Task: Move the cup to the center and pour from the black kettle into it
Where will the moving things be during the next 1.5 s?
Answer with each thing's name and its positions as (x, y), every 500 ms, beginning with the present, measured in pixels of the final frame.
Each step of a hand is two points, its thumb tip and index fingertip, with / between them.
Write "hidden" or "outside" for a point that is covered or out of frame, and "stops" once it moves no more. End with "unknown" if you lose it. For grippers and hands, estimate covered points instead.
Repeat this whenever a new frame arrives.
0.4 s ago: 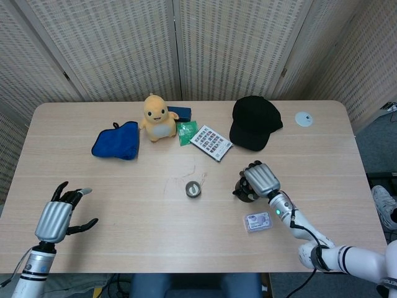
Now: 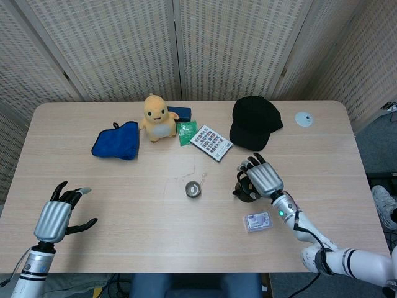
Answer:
right hand: (251, 195)/(239, 169) (266, 196)/(248, 159) (283, 203)/(272, 164) (306, 215)/(301, 175)

